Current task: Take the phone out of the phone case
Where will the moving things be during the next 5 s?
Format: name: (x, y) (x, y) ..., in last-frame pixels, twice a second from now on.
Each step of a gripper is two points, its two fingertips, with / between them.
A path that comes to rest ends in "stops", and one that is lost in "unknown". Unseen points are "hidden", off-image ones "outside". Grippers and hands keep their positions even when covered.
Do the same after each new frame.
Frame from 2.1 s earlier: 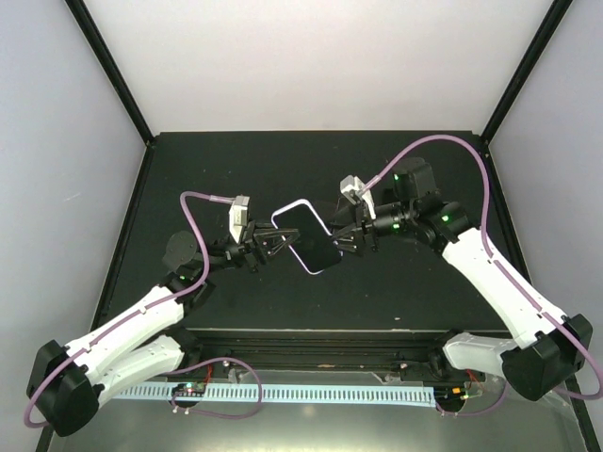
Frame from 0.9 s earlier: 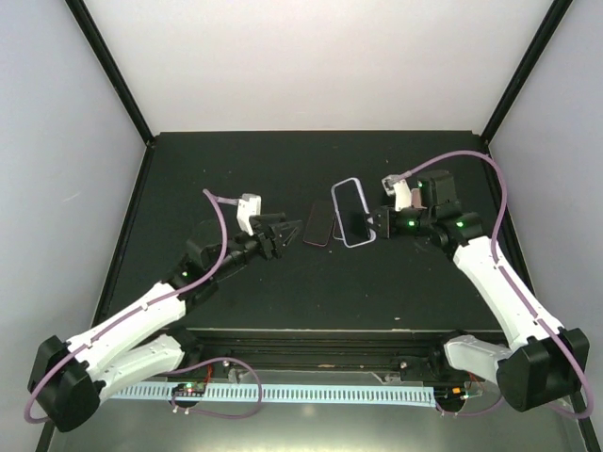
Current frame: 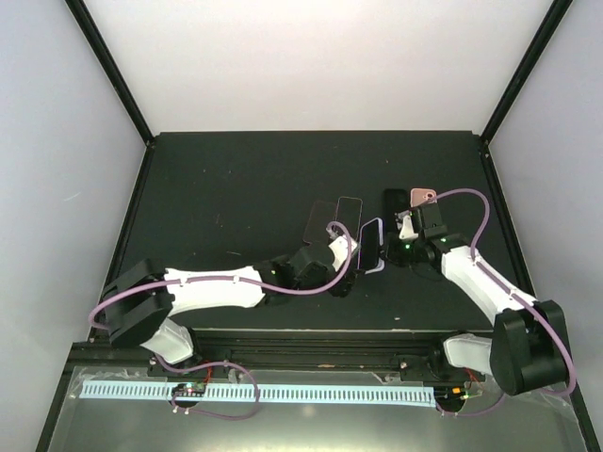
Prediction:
lavender phone case: (372, 246) (373, 250) (373, 251) (373, 251) (373, 249) (371, 248) (372, 247) (373, 243) (396, 219) (413, 207) (421, 200)
black phone: (370, 246) (372, 250) (372, 251) (372, 251) (372, 249) (370, 248) (369, 248) (362, 248) (313, 242) (293, 233) (290, 232)
left gripper: (363, 264)/(362, 270) (374, 261)/(373, 269) (377, 258)/(379, 267) (375, 254)/(381, 263) (369, 251)/(379, 260) (358, 251)/(371, 258) (352, 251)/(365, 256) (343, 249)/(354, 254) (301, 245)/(312, 250) (284, 245)/(294, 248) (282, 245)/(290, 248)
right gripper: (380, 250)/(384, 254) (381, 251)/(385, 255) (381, 252)/(385, 256) (381, 252)/(385, 255) (381, 251)/(385, 255) (380, 249)/(384, 253) (381, 248)/(385, 252) (381, 245)/(386, 249) (402, 228)/(405, 235) (418, 216)/(422, 224) (426, 210)/(430, 218)

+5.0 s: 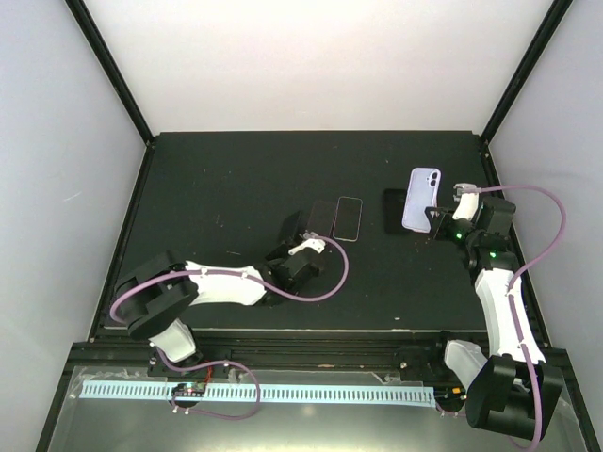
lavender phone case: (421, 200) (420, 200) (420, 201) (427, 197) (451, 196) (456, 205) (452, 213) (452, 218) stops
left gripper: (282, 245)/(290, 248) (288, 239)/(296, 244) (289, 234)/(298, 241) (287, 234)/(295, 241) (289, 238)/(294, 245) (281, 244)/(285, 253) (274, 248)/(278, 257) (270, 245)/(274, 254) (260, 236)/(262, 247) (253, 231)/(253, 243) (251, 229)/(250, 242)
right gripper: (426, 210)/(430, 218) (425, 211)/(429, 218) (425, 211)/(429, 218) (433, 207)/(436, 214) (457, 201)/(461, 207) (463, 206)/(467, 206) (456, 213)/(460, 204) (456, 207)/(461, 196) (417, 200)/(425, 210) (414, 192)/(419, 217) (421, 187)/(423, 218)

